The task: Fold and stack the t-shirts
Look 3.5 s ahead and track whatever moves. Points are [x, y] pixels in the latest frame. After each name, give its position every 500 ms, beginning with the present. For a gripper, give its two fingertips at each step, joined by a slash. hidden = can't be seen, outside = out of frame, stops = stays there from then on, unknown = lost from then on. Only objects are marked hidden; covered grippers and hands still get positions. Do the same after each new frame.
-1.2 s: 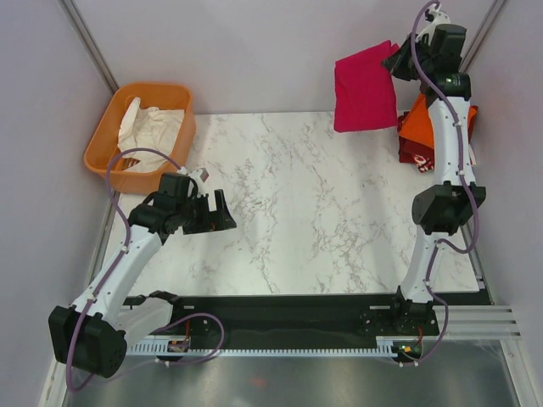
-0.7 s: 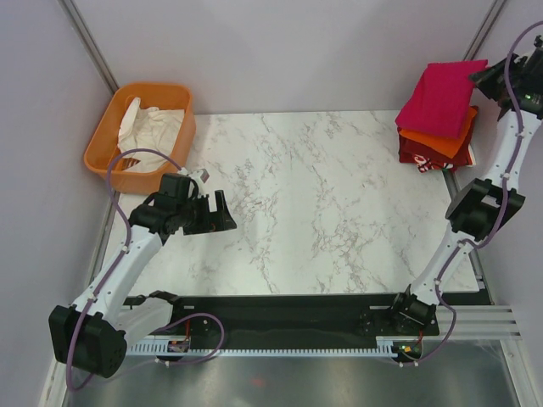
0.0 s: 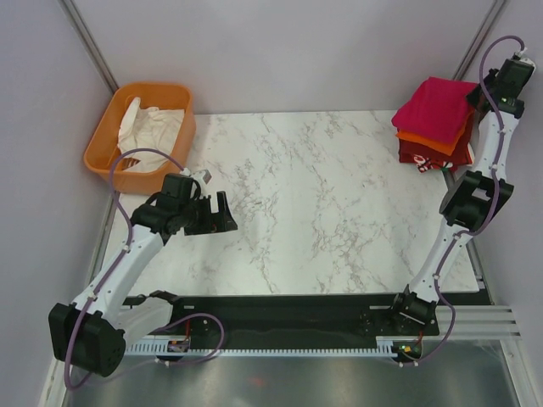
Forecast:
robot's left gripper: [211, 229]/[236, 226] [211, 229]/[236, 226] [211, 228]/[236, 226] [210, 228]/[235, 226] [210, 225]/[234, 224] [203, 207]/[227, 204] [176, 208]/[204, 203] [166, 220]/[195, 215]
robot's right gripper: [472, 96]/[475, 98] [475, 100]/[491, 111] [477, 112]/[495, 124] [493, 100]/[515, 119] [488, 59]/[516, 81] [345, 167]/[371, 172] [319, 213]/[347, 211] [314, 212]/[340, 211]

